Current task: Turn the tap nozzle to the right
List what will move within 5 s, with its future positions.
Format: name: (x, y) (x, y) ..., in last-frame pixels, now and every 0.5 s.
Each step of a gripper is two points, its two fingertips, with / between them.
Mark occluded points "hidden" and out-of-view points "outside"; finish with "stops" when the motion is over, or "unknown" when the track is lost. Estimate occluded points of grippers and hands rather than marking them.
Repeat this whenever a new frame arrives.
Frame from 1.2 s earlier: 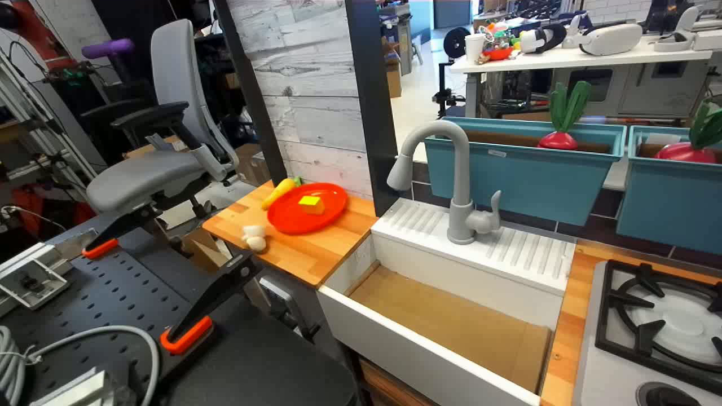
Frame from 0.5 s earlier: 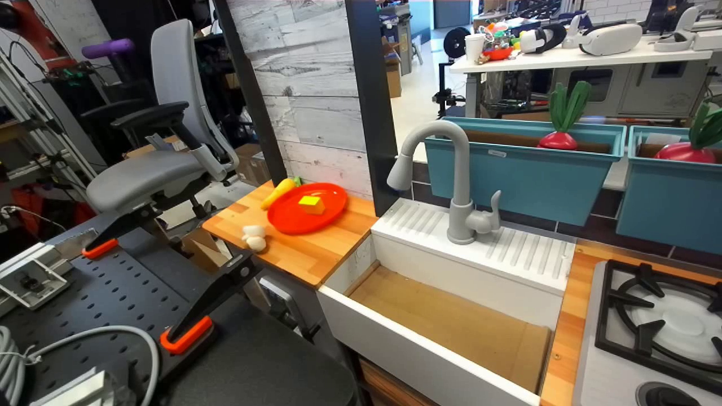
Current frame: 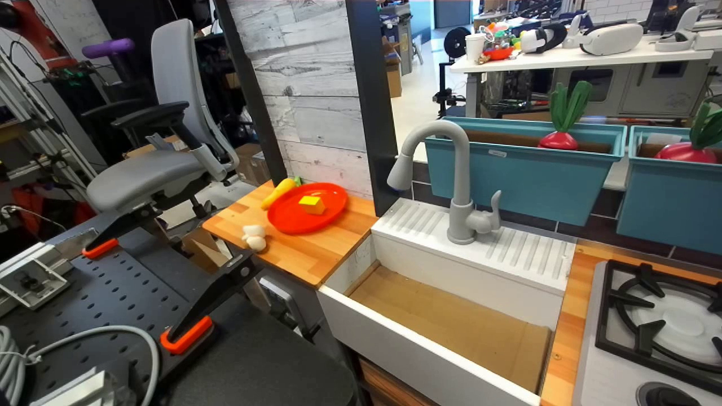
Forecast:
gripper: outside outside (362, 76)/(349, 48) (395, 131)/(380, 100) (410, 155)/(395, 124) (413, 158)/(403, 138) (411, 151)/(407, 143) (414, 157)/(407, 151) (427, 160)/(417, 155) (434, 162)/(422, 157) (439, 161)/(423, 156)

